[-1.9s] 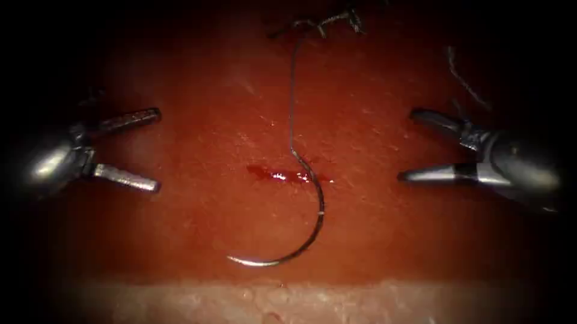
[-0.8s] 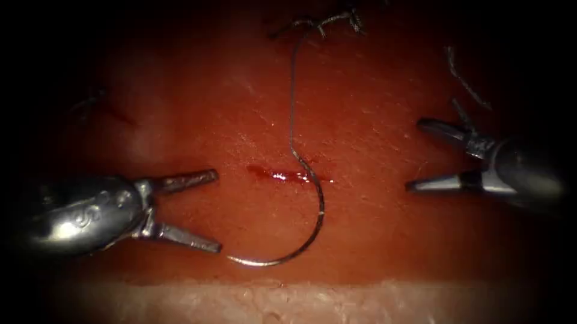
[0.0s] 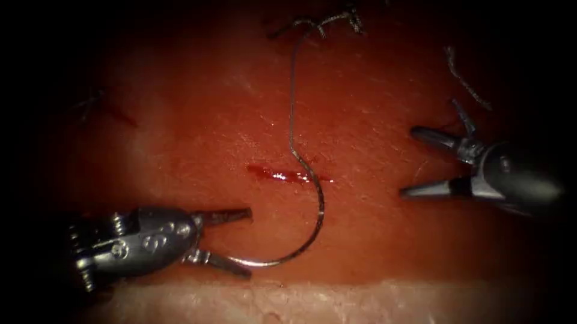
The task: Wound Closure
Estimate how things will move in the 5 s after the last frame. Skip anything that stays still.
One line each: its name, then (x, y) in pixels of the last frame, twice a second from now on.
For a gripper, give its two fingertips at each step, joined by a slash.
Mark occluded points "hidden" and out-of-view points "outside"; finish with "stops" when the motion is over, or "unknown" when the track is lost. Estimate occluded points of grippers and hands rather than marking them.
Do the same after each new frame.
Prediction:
curved suture needle: (298, 221) (297, 223) (292, 195) (290, 176) (295, 171) (301, 168) (306, 174) (305, 208) (301, 207) (288, 203) (279, 203)
left gripper: (251, 213)/(251, 274) (255, 231)/(253, 274) (247, 226)/(245, 251) (241, 220)/(239, 235) (242, 215)/(241, 230) (249, 214)/(247, 229) (250, 201)/(250, 234) (238, 153)/(245, 253) (265, 147)/(265, 233) (285, 163)/(287, 238) (293, 185)/(293, 231)
right gripper: (411, 131)/(400, 192) (409, 131)/(398, 193) (400, 131)/(388, 188) (381, 123)/(370, 174) (352, 114)/(342, 157) (328, 120)/(321, 150) (311, 128)/(306, 147) (319, 140)/(318, 157) (320, 137)/(321, 155) (312, 140)/(314, 158) (302, 149)/(304, 170)

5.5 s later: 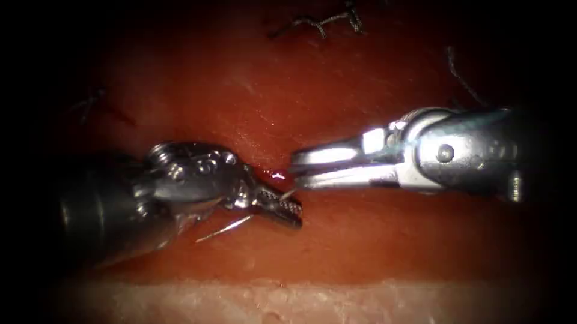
curved suture needle: (269, 202) (263, 198) (263, 174) (266, 172) (269, 170) (292, 157) (319, 141) (366, 121) (411, 103) (417, 102) (383, 112)
left gripper: (301, 208)/(299, 224) (297, 202)/(296, 219) (297, 183)/(298, 194) (302, 179)/(303, 190) (307, 175)/(307, 186) (299, 162)/(306, 187) (286, 146)/(304, 189) (276, 141)/(298, 195) (270, 144)/(290, 199) (267, 149)/(285, 202) (277, 144)/(296, 197)
right gripper: (292, 157)/(294, 182) (298, 114)/(302, 198) (304, 86)/(284, 167) (306, 80)/(274, 154) (309, 74)/(263, 141) (308, 79)/(273, 128) (307, 88)/(288, 115) (327, 74)/(315, 95) (367, 52)/(358, 68) (373, 53)/(365, 66) (335, 72)/(327, 84)

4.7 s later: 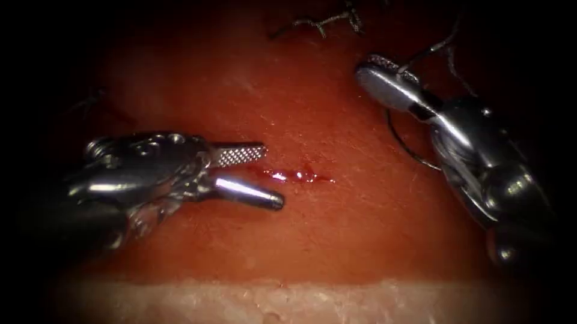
curved suture needle: (411, 104) (365, 116) (344, 119) (332, 119) (318, 120) (297, 118) (268, 127) (252, 145) (251, 165) (256, 176) (279, 145)
left gripper: (266, 150)/(283, 203) (290, 140)/(310, 192) (303, 139)/(324, 192) (309, 144)/(324, 188) (317, 150)/(324, 177) (298, 156)/(301, 171) (258, 158)/(260, 173) (240, 175)/(237, 188) (237, 193)/(232, 205) (243, 201)/(235, 212) (242, 161)/(256, 190)
right gripper: (365, 59)/(357, 71) (319, 76)/(311, 88) (297, 76)/(290, 89) (286, 76)/(278, 89) (272, 79)/(264, 93) (274, 77)/(259, 101) (287, 84)/(268, 131) (279, 96)/(270, 158) (281, 67)/(272, 140) (282, 93)/(279, 115) (312, 69)/(304, 89)

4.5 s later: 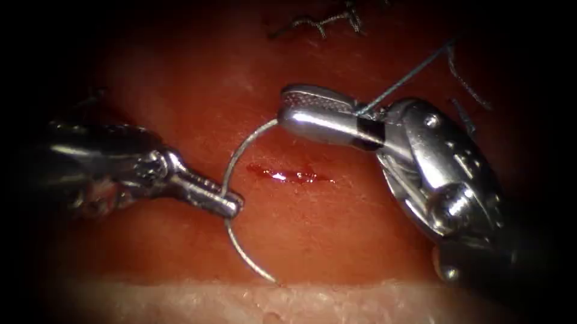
curved suture needle: (256, 176) (279, 145) (303, 115) (283, 121) (266, 118) (271, 134) (259, 147) (254, 159) (255, 163) (261, 169) (284, 159)
left gripper: (243, 201)/(235, 212) (242, 161)/(256, 190) (242, 121)/(277, 168) (256, 140)/(275, 162) (252, 141)/(261, 154) (261, 160)/(267, 171) (251, 180)/(254, 190) (248, 196)/(250, 206) (250, 200)/(252, 211) (254, 206)/(256, 216) (256, 193)/(259, 224)
right gripper: (282, 93)/(279, 115) (312, 69)/(304, 89) (343, 46)/(329, 62) (312, 58)/(297, 79) (293, 67)/(279, 88) (310, 37)/(263, 113) (300, 39)/(253, 120) (280, 60)/(245, 139) (263, 82)/(245, 132) (267, 100)/(257, 130) (290, 92)/(282, 117)

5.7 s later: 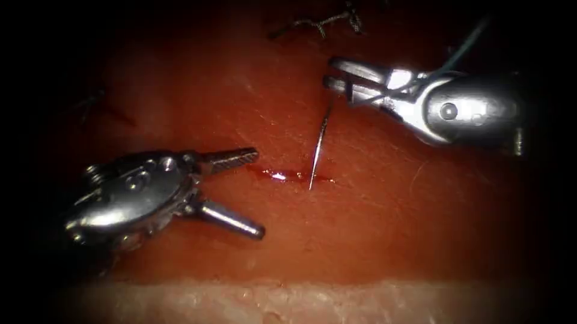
curved suture needle: (332, 123) (323, 114) (314, 105) (307, 105) (306, 141) (306, 178) (301, 136) (296, 93) (293, 80) (292, 90) (289, 104)
left gripper: (257, 154)/(263, 233) (266, 181)/(270, 244) (276, 207)/(277, 255) (283, 228)/(282, 263) (284, 224)/(282, 257) (284, 221)/(282, 251) (282, 222)/(281, 251) (281, 224)/(280, 250) (279, 225)/(278, 251) stops
right gripper: (330, 61)/(325, 81) (318, 57)/(313, 76) (306, 53)/(301, 70) (296, 56)/(292, 73) (293, 91)/(290, 107) (289, 125)/(288, 141) (288, 93)/(284, 109) (286, 61)/(280, 76) (287, 43)/(280, 56) (286, 43)/(280, 54) (280, 54)/(274, 66)

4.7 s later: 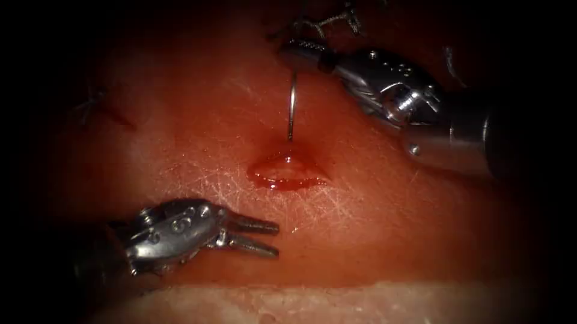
curved suture needle: (292, 95) (288, 110) (286, 142) (289, 174) (290, 167) (291, 161) (291, 173) (292, 210) (273, 202) (271, 43) (293, 109)
left gripper: (279, 229)/(278, 254) (276, 230)/(275, 255) (274, 231)/(273, 256) (276, 225)/(274, 253) (287, 208)/(284, 248) (298, 191)/(294, 242) (307, 216)/(304, 247) (311, 264)/(309, 281) (288, 246)/(286, 267) (291, 76)/(291, 97) (311, 159)/(309, 179)
right gripper: (285, 45)/(279, 56) (276, 61)/(271, 72) (274, 95)/(268, 106) (283, 131)/(277, 146) (295, 130)/(288, 155) (308, 129)/(299, 164) (315, 130)/(305, 169) (320, 132)/(309, 172) (330, 138)/(320, 178) (331, 148)/(322, 191) (348, 138)/(338, 172)

